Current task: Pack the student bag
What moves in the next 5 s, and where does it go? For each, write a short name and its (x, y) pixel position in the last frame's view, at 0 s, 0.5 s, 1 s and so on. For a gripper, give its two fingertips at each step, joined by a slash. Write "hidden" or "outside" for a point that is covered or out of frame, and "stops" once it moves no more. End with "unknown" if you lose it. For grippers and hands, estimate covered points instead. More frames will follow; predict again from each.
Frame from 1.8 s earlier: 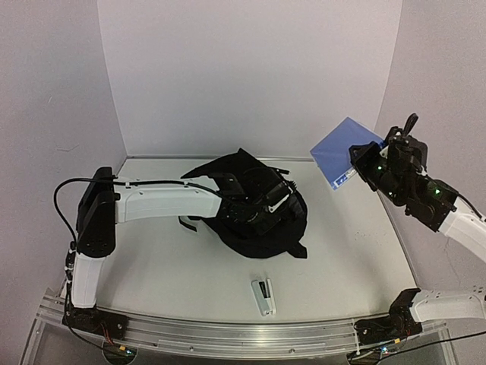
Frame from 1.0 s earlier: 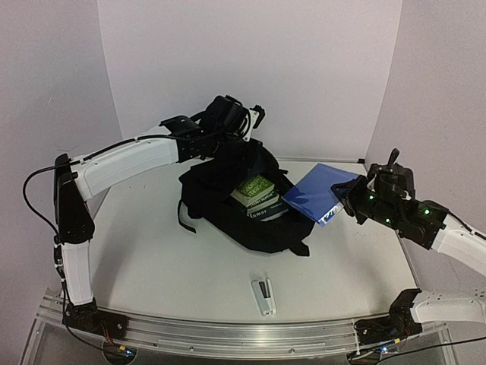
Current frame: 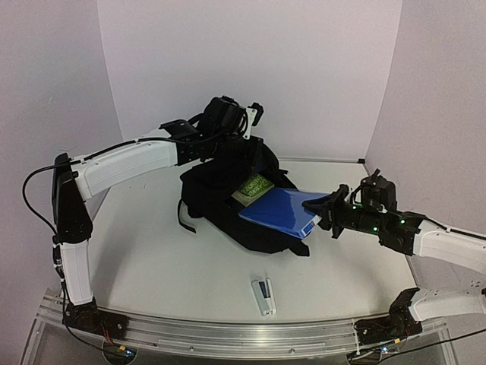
black backpack: (245, 199) (245, 201) (245, 203) (244, 203) (242, 203) (242, 203) (241, 204) (235, 209) (220, 216) stops
blue folder: (286, 211) (283, 198) (265, 195) (250, 193) (248, 195) (246, 196) (234, 193) (226, 192) (214, 197) (215, 202) hidden
robot's left gripper: (260, 151)/(260, 151) (256, 157)/(256, 157) (258, 165)/(258, 165) (256, 168)/(256, 168) (251, 168)/(251, 168) (248, 166)/(248, 166) (243, 174)/(243, 174) (209, 178)/(210, 178) (192, 177)/(192, 177) (202, 203)/(207, 201) (200, 188)/(209, 183)
robot's right gripper: (303, 205)/(304, 210) (305, 187)/(305, 191) (283, 189)/(284, 193) (258, 190)/(260, 194) (255, 181)/(264, 197) (261, 194)/(267, 202) (251, 184)/(255, 189) (250, 182)/(266, 197) (253, 187)/(271, 200) (271, 207)/(284, 216) (271, 218)/(279, 224)

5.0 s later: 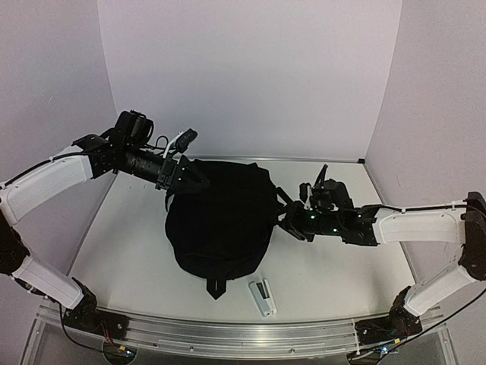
robot's left gripper: (200, 189)/(209, 184) (207, 205)/(227, 204) (221, 226)/(245, 240) (228, 230)/(228, 230) (224, 216)/(224, 216) (225, 210)/(225, 210) (224, 204)/(224, 204) (226, 201)/(226, 201) (228, 200)/(228, 200) stops
robot's right gripper: (271, 217)/(280, 224) (267, 222)/(273, 227) (270, 232)/(274, 235) (275, 233)/(278, 235) (269, 214)/(276, 219) (256, 213)/(262, 217) (247, 231)/(251, 233) (254, 224)/(260, 229) (252, 208)/(258, 214) (254, 201)/(260, 205) (260, 192)/(261, 192)

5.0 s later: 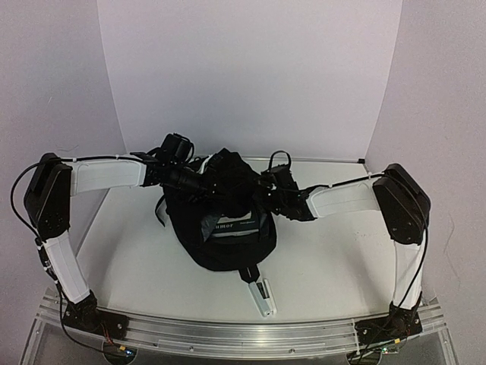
black backpack: (222, 211) (221, 213) (219, 217) (214, 221) (213, 223) (213, 223) (213, 224) (212, 224) (212, 224) (213, 223) (217, 218)
robot's left gripper: (232, 198)/(232, 198) (234, 191)/(234, 191) (230, 205)/(235, 200) (232, 179)/(248, 177) (232, 191)/(254, 199) (243, 191)/(246, 192) (246, 188)/(246, 188) (243, 187)/(260, 193) (248, 188)/(251, 190) (252, 186)/(252, 186) (253, 173)/(253, 173)
robot's right gripper: (260, 192)/(261, 192) (269, 188)/(269, 188) (264, 207)/(264, 207) (265, 217)/(265, 217) (267, 222)/(268, 222) (268, 226)/(268, 226) (252, 241)/(252, 241) (250, 243)/(250, 243) (250, 244)/(250, 244) (244, 252)/(244, 253) (227, 256)/(227, 256)

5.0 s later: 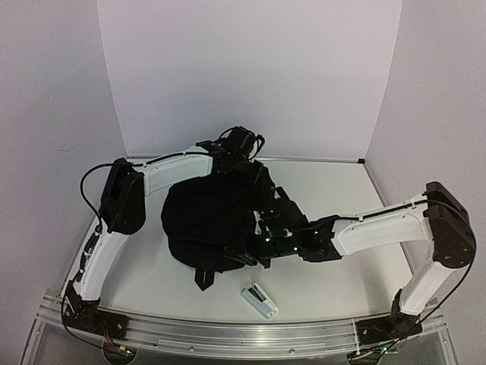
black backpack: (217, 217) (216, 210) (217, 209) (217, 209) (218, 208) (218, 208) (218, 208) (218, 208) (218, 208) (220, 208) (223, 206)
robot's left gripper: (253, 173)/(253, 173) (245, 166)/(256, 169) (212, 153)/(232, 157) (196, 227)/(210, 226) (197, 254)/(210, 252) (200, 260)/(212, 259) (202, 261)/(211, 261) (207, 258)/(211, 258) (209, 256)/(209, 256) (206, 256)/(206, 256) (198, 249)/(199, 249)
robot's right gripper: (224, 255)/(225, 255) (207, 259)/(214, 263) (234, 224)/(250, 232) (256, 221)/(273, 230) (259, 226)/(276, 235) (258, 226)/(275, 235) (258, 228)/(275, 237) (257, 228)/(273, 237) (241, 242)/(253, 250) (235, 243)/(237, 245) (244, 238)/(244, 238)

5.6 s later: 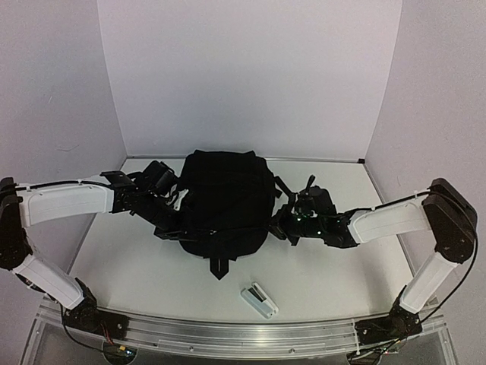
robot's left gripper: (197, 238)/(197, 238) (201, 226)/(201, 226) (196, 225)/(196, 225) (197, 228)/(197, 228) (197, 229)/(197, 229) (197, 229)/(197, 229) (195, 226)/(196, 226) (190, 223)/(190, 223) (182, 224)/(182, 224) (179, 220)/(179, 220) (180, 218)/(180, 218)
robot's right gripper: (264, 224)/(264, 224) (276, 215)/(276, 215) (282, 217)/(283, 217) (268, 198)/(284, 200) (219, 236)/(236, 222) (215, 235)/(227, 221) (213, 238)/(220, 229) (213, 240)/(213, 240) (215, 237)/(215, 237) (218, 239)/(226, 230) (187, 233)/(207, 210)

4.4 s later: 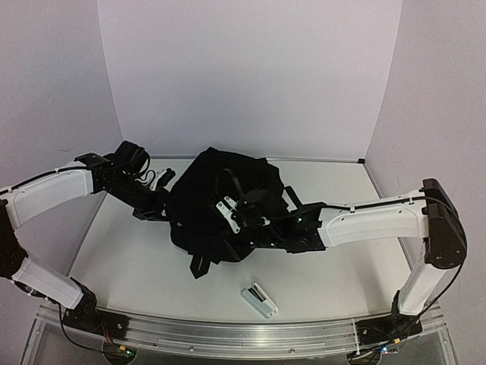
black backpack: (226, 205) (226, 205) (226, 205) (227, 205) (231, 209) (235, 212) (237, 213) (233, 214) (232, 214) (233, 217) (234, 220)
robot's left gripper: (177, 219)/(178, 219) (180, 218)/(180, 218) (179, 218)/(179, 218) (173, 214)/(173, 214) (174, 208)/(174, 208) (172, 202)/(172, 202) (181, 199)/(181, 199) (180, 203)/(180, 203) (176, 204)/(176, 204) (174, 201)/(174, 201) (173, 196)/(173, 196)
robot's right gripper: (222, 236)/(223, 235) (191, 230)/(211, 208) (188, 238)/(203, 217) (201, 225)/(202, 224) (215, 224)/(215, 224) (235, 227)/(235, 227) (244, 235)/(253, 229) (189, 217)/(217, 203) (174, 231)/(195, 217) (189, 228)/(190, 227) (195, 235)/(196, 235)

